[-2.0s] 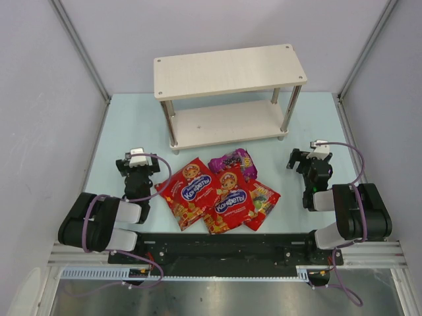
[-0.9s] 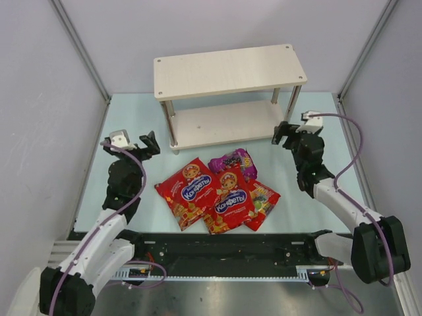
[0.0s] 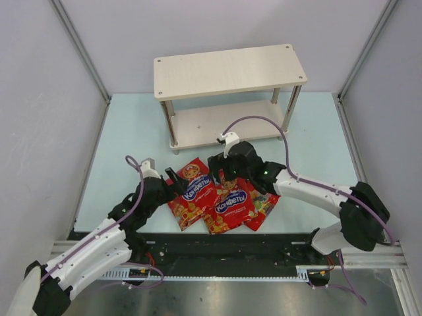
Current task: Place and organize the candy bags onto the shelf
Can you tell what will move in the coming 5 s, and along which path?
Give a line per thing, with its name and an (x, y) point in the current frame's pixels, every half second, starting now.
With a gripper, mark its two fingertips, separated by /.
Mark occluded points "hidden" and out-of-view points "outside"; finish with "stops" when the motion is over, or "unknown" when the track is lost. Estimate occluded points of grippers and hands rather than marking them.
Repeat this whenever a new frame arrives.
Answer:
large red candy bag: (191, 194) (191, 194) (191, 194) (191, 193) (191, 193) (195, 184) (209, 155) (216, 121) (212, 76) (205, 64) (201, 61)
robot's left gripper: (170, 189)/(187, 181) (172, 208)/(188, 198) (174, 208)/(190, 198) (176, 208)/(185, 201) (180, 203)/(180, 203) (183, 189)/(183, 189) (199, 167)/(199, 167) (198, 129)/(198, 129) (192, 70)/(192, 70) (184, 55)/(184, 55) (181, 63)/(181, 63)
robot's right gripper: (209, 175)/(227, 165) (202, 186)/(218, 176) (202, 186)/(212, 179) (205, 184)/(207, 183) (205, 185)/(207, 184) (209, 180)/(211, 179) (216, 150)/(218, 149) (230, 108)/(232, 107) (226, 65)/(227, 64) (218, 53)/(219, 53) (218, 56)/(219, 56)

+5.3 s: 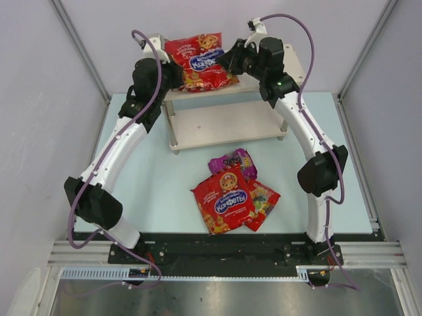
large red candy bag: (224, 199) (224, 199) (224, 199) (224, 199) (224, 199) (224, 199) (224, 199) (224, 199) (223, 199) (225, 189) (237, 150)
robot's left gripper: (180, 67)/(181, 67) (163, 70)/(179, 67) (137, 62)/(162, 57) (156, 137)/(176, 133) (180, 194)/(197, 190) (192, 221)/(209, 216) (193, 220)/(210, 213) (202, 221)/(216, 213) (209, 219)/(216, 215) (215, 206)/(215, 206) (229, 161)/(229, 161)
robot's right gripper: (218, 59)/(219, 59) (221, 59)/(229, 59) (241, 52)/(253, 51) (228, 140)/(241, 138) (237, 184)/(251, 182) (239, 192)/(253, 191) (237, 194)/(250, 192) (239, 199)/(252, 197) (242, 197)/(242, 197) (241, 192)/(241, 192) (254, 144)/(254, 144)

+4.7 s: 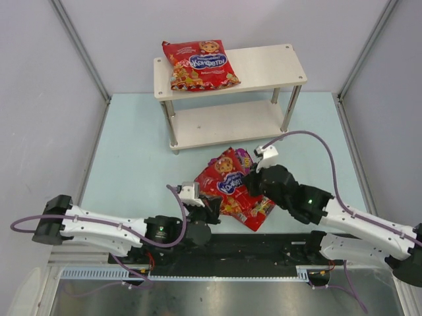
large red candy bag: (227, 183) (243, 132) (266, 76) (265, 56) (261, 51) (261, 53) (261, 56) (264, 57) (263, 57) (261, 58) (260, 59)
robot's left gripper: (220, 195)/(220, 195) (235, 139)/(235, 139) (260, 65)/(260, 65) (249, 56)/(249, 56) (247, 53)/(247, 53) (241, 62)/(246, 62) (234, 46)/(256, 48) (221, 36)/(244, 38) (207, 38)/(231, 39) (198, 53)/(219, 54) (199, 62)/(214, 62)
robot's right gripper: (242, 178)/(242, 178) (263, 132)/(263, 132) (290, 71)/(290, 71) (276, 49)/(276, 49) (275, 44)/(275, 44) (273, 48)/(273, 48) (269, 52)/(278, 53) (279, 25)/(293, 26) (273, 34)/(282, 34) (253, 48)/(259, 47) (255, 49)/(261, 49)

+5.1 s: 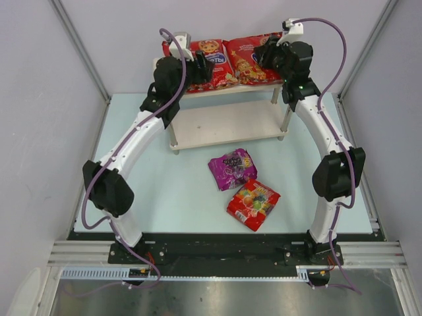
purple candy bag: (232, 169) (232, 169) (232, 169) (232, 169) (232, 169) (232, 169) (233, 169) (236, 170) (231, 176) (226, 183) (214, 194)
robot's left gripper: (199, 62)/(213, 63) (195, 63)/(215, 65) (190, 47)/(212, 50) (155, 113)/(174, 117) (180, 168)/(194, 166) (188, 172)/(201, 170) (186, 170)/(198, 169) (185, 171)/(196, 170) (186, 173)/(195, 173) (183, 175)/(192, 175) (180, 179)/(189, 179)
robot's right gripper: (255, 50)/(260, 49) (252, 51)/(258, 51) (250, 48)/(267, 47) (269, 103)/(284, 101) (249, 156)/(265, 158) (245, 162)/(258, 166) (248, 164)/(248, 164) (243, 164)/(243, 164) (240, 170)/(240, 170) (231, 180)/(231, 180) (217, 185)/(217, 184)

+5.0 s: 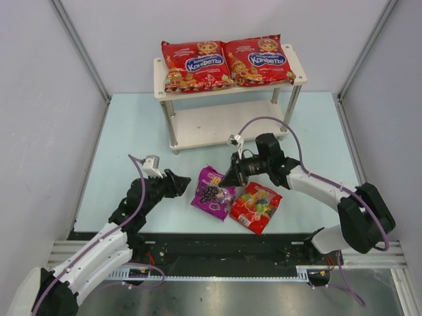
robot's left gripper: (180, 178)/(189, 178) (179, 180)/(189, 180) (179, 181)/(189, 181) (183, 190)/(194, 191) (189, 194)/(199, 197) (192, 201)/(202, 204) (197, 206)/(202, 208) (207, 206)/(207, 206) (210, 209)/(210, 209) (209, 208)/(209, 208) (209, 198)/(209, 198)
robot's right gripper: (219, 184)/(219, 184) (211, 186)/(215, 183) (222, 170)/(234, 167) (214, 191)/(228, 189) (216, 200)/(230, 200) (211, 204)/(223, 204) (218, 201)/(220, 201) (221, 195)/(227, 195) (223, 200)/(231, 199) (226, 199)/(227, 199) (227, 188)/(228, 188)

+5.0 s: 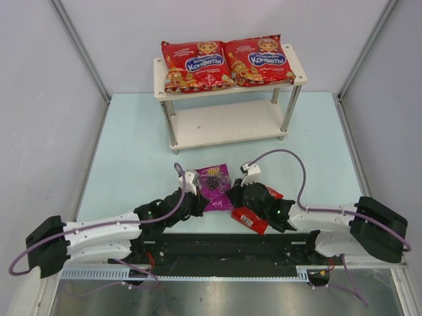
purple candy bag: (214, 188) (224, 159) (224, 140) (219, 133) (214, 127) (211, 123) stops
robot's left gripper: (209, 200)/(209, 200) (217, 169)/(217, 169) (218, 148)/(218, 148) (211, 140)/(211, 140) (203, 132)/(213, 132) (196, 145)/(206, 146) (194, 144)/(204, 145) (187, 153)/(198, 153) (203, 172)/(220, 176) (226, 180)/(244, 187) (232, 183)/(249, 190)
robot's right gripper: (227, 191)/(227, 190) (236, 160)/(237, 160) (236, 140)/(236, 140) (228, 130)/(228, 130) (225, 124)/(225, 124) (221, 123)/(221, 123) (218, 123)/(222, 123) (225, 123)/(238, 125) (257, 155)/(272, 161) (262, 201)/(279, 209) (268, 207)/(283, 216)

